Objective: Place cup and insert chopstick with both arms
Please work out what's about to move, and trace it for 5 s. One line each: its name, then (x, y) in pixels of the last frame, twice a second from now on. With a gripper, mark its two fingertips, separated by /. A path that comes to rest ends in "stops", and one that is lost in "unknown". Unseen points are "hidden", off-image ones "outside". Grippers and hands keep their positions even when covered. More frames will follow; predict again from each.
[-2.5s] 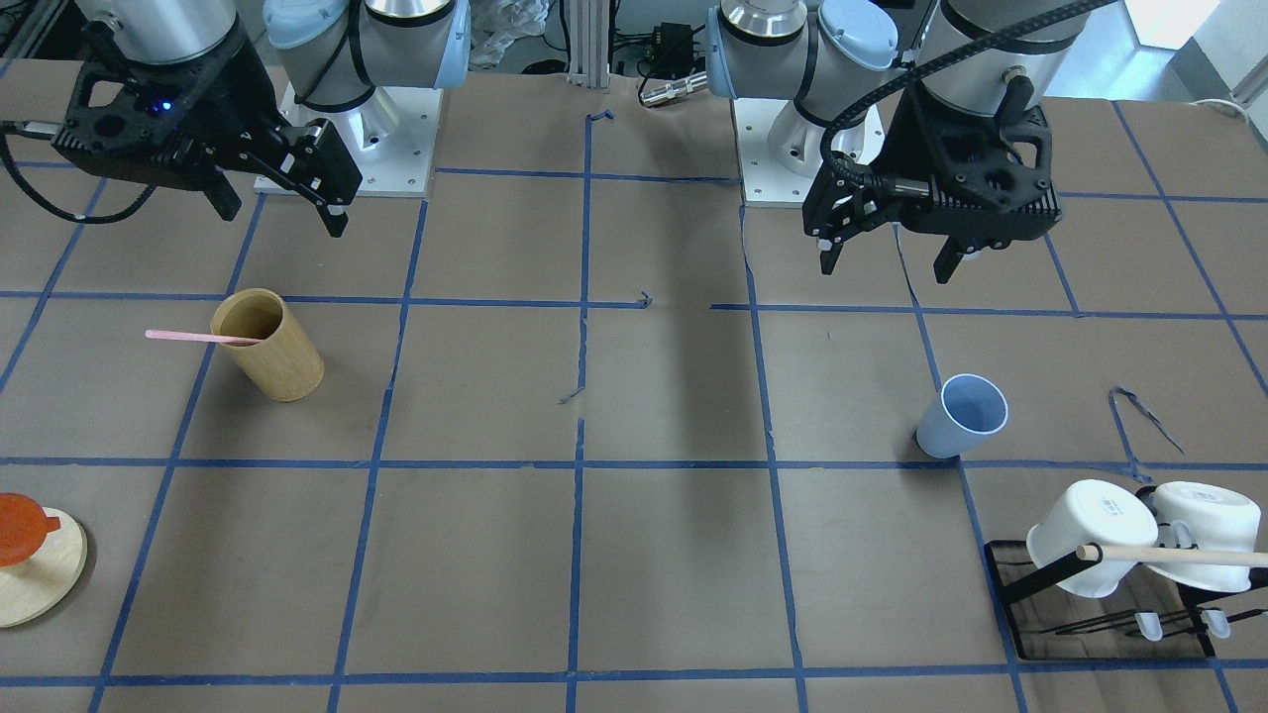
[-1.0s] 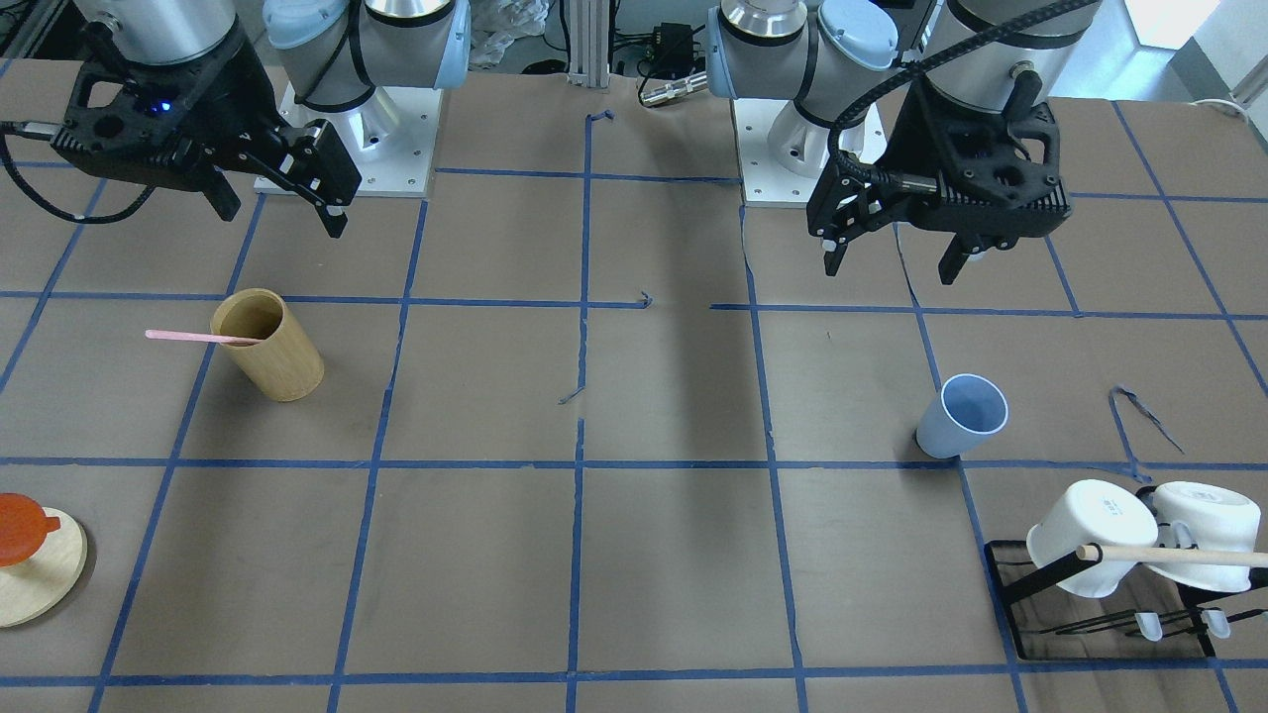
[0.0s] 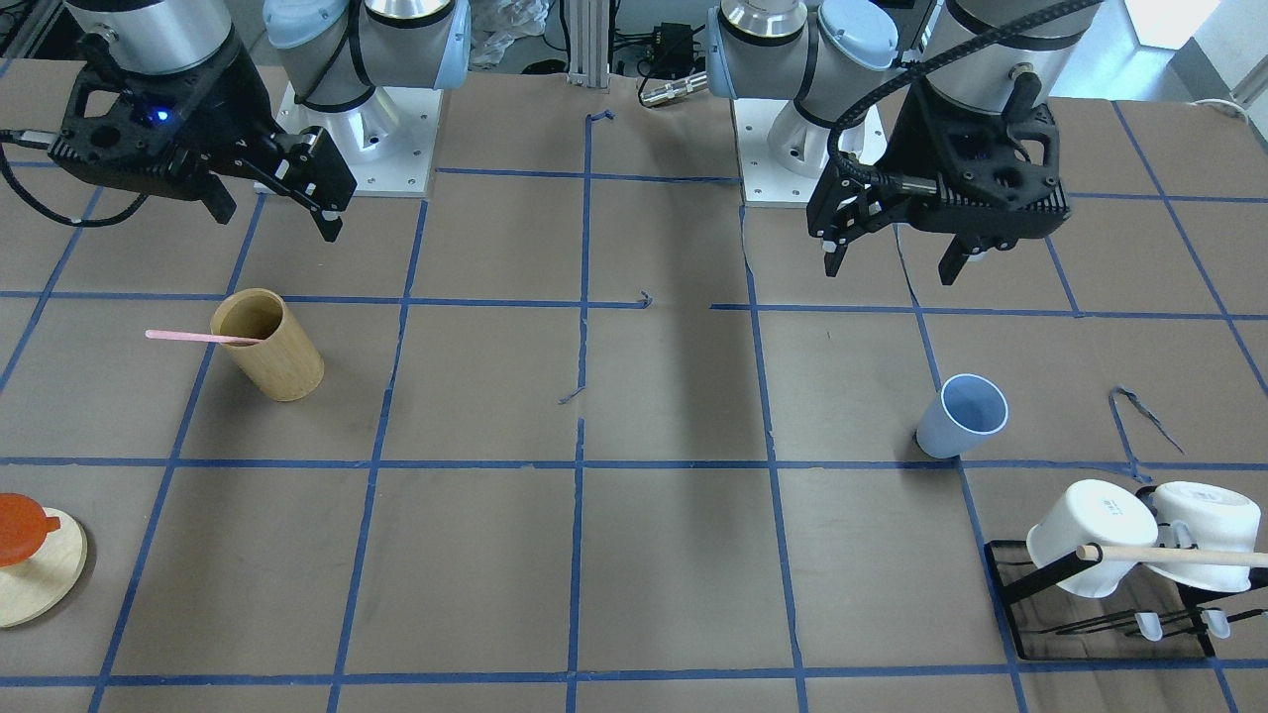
light blue cup: (963, 416) (963, 416) (963, 416) (963, 416) (963, 416) (963, 416) (960, 414) (955, 412) (952, 411) (828, 391) (704, 371)
robot's left gripper: (939, 277)/(834, 270) (949, 277)/(844, 272) (956, 289)/(853, 282) (965, 341)/(875, 326) (955, 391)/(879, 379) (956, 393)/(884, 382) (940, 394)/(896, 387) (933, 393)/(931, 392) (927, 393)/(924, 393) (827, 395)/(824, 395) (679, 373)/(676, 374)
robot's right gripper: (332, 235)/(235, 218) (322, 244)/(224, 226) (323, 257)/(225, 240) (313, 276)/(211, 282) (232, 274)/(129, 299) (231, 273)/(133, 303) (236, 275)/(141, 305) (240, 279)/(147, 310) (243, 277)/(158, 315) (218, 284)/(150, 320) (173, 294)/(88, 330)

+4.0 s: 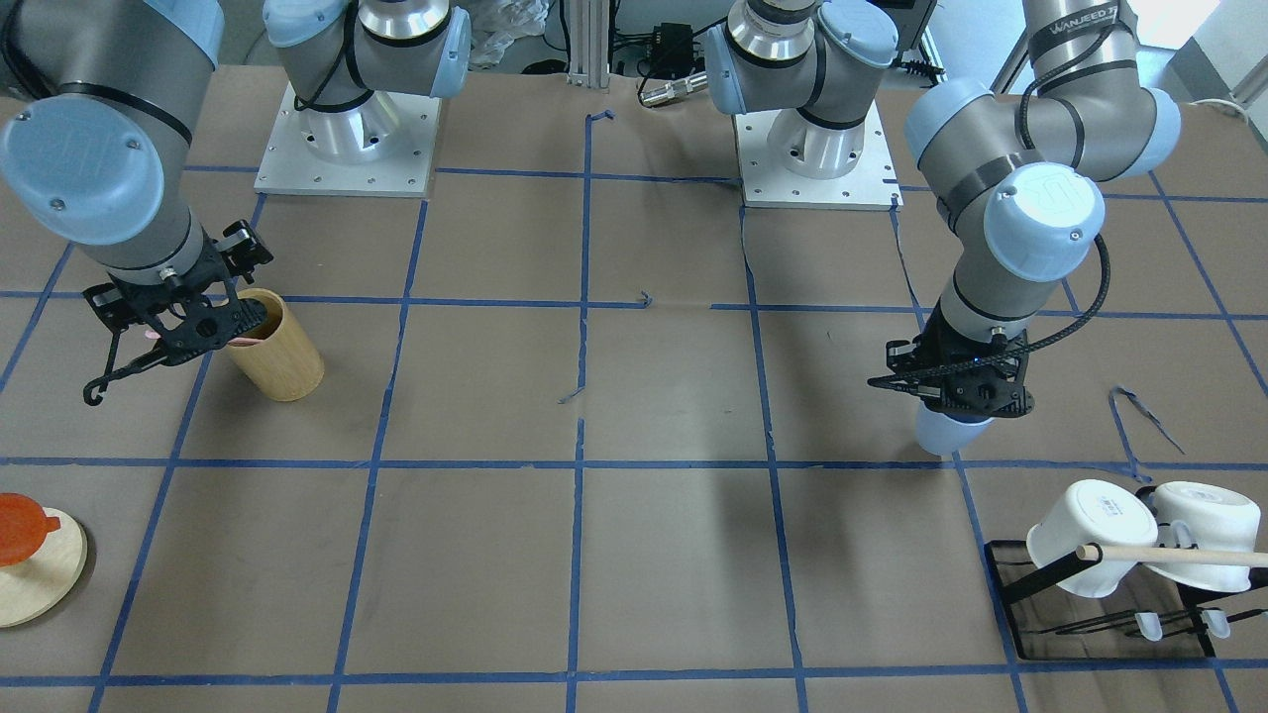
light blue cup: (955, 412) (831, 392) (707, 372) (624, 343) (598, 321) (594, 320) (587, 322) (580, 325) stops
robot's left gripper: (928, 393)/(925, 393) (830, 395)/(827, 395) (683, 374)/(680, 375) (582, 326)/(580, 327) (568, 310)/(565, 310) (563, 311)/(561, 311) (561, 319)/(550, 322) (595, 320)/(525, 334) (725, 289)/(631, 289) (920, 238)/(822, 228) (963, 292)/(863, 295)
robot's right gripper: (243, 277)/(158, 315) (219, 283)/(151, 320) (174, 294)/(90, 329) (174, 316)/(88, 346) (202, 331)/(123, 356) (197, 326)/(143, 344) (197, 317)/(159, 329) (184, 317)/(184, 317) (189, 315)/(156, 326) (190, 316)/(91, 330) (207, 347)/(117, 328)

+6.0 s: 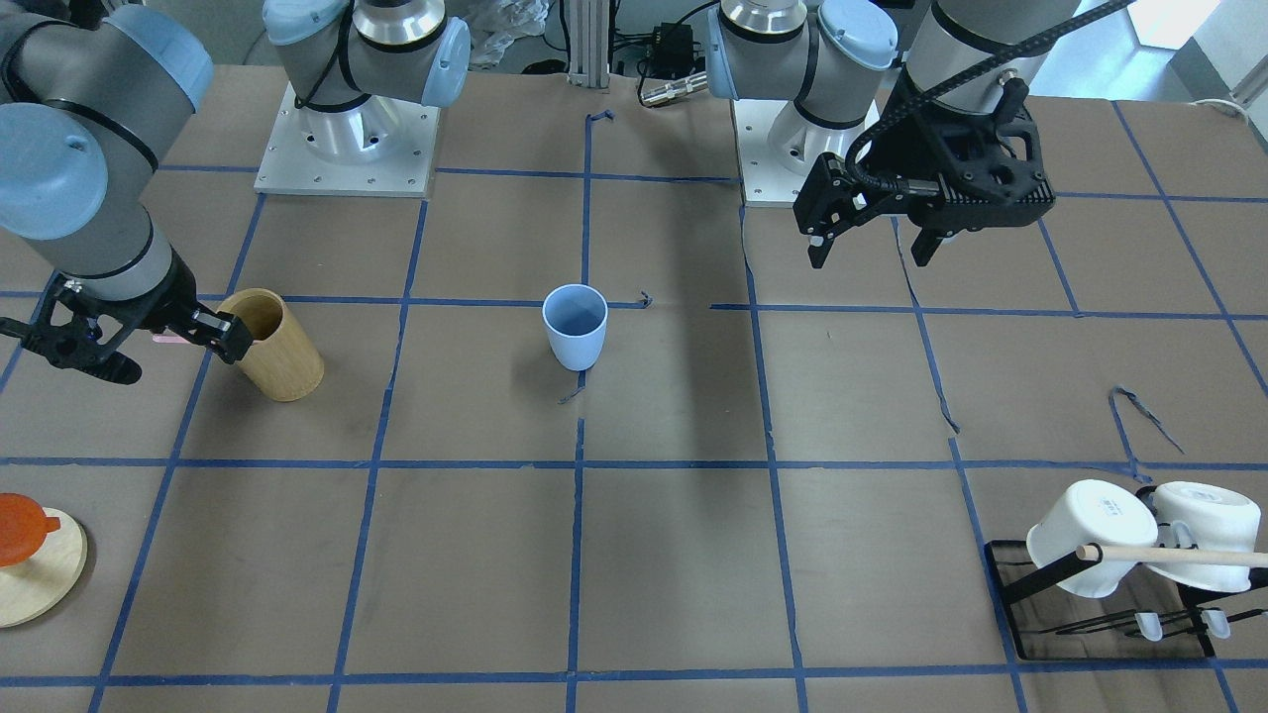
pink chopstick: (210, 341) (210, 341) (210, 341) (212, 341) (214, 342) (208, 332) (182, 298) (216, 279) (340, 283) (464, 287) (520, 291)
robot's right gripper: (231, 354)/(161, 325) (225, 333)/(164, 309) (205, 329)/(183, 320) (200, 336)/(179, 328) (201, 345)/(183, 338) (206, 346)/(199, 343) (173, 321)/(165, 318) (116, 256)/(106, 252) (223, 262)/(214, 259) (441, 281)/(431, 279) (558, 289)/(550, 287)

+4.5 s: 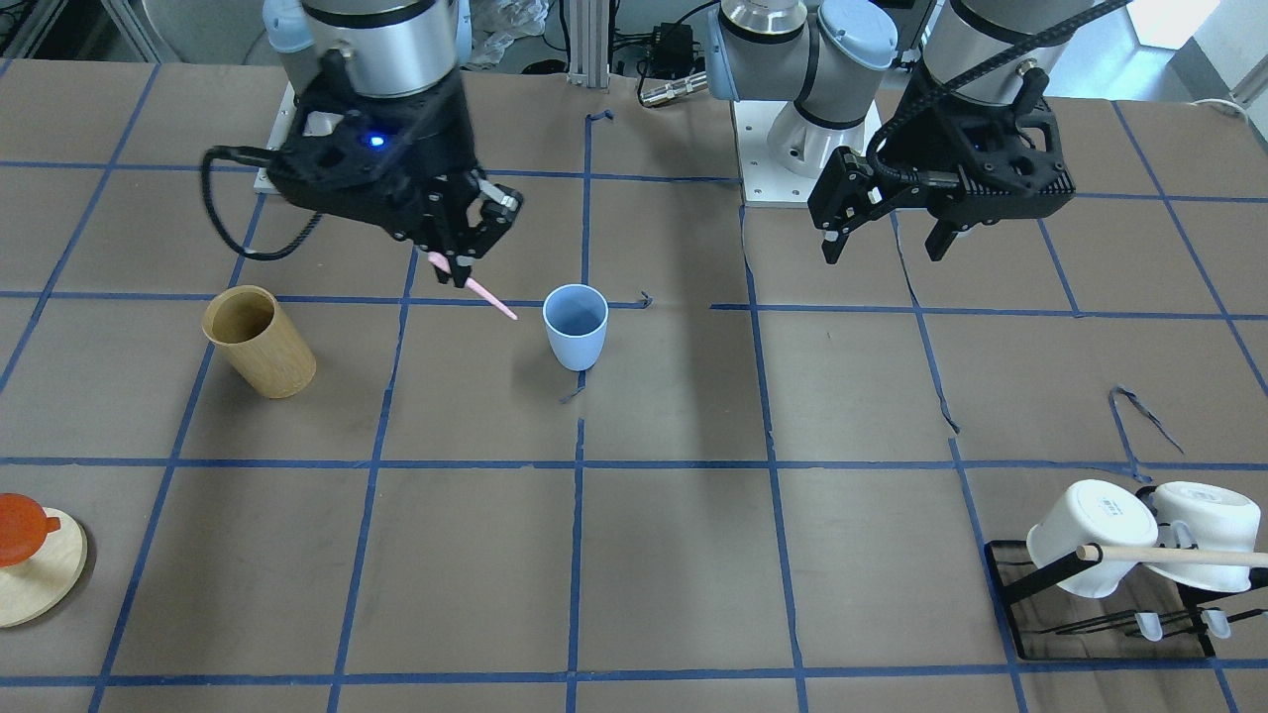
pink chopstick: (473, 287) (524, 291) (570, 295) (568, 291) (566, 300) (565, 323) stops
robot's right gripper: (456, 280)/(447, 278) (561, 290)/(553, 288) (562, 285)/(554, 283) (557, 279)/(549, 277) (558, 280)/(551, 278) (560, 287)/(547, 283) (589, 291)/(522, 274) (521, 323)/(427, 308) (416, 338)/(319, 325) (368, 313)/(270, 294) (354, 294)/(251, 285)

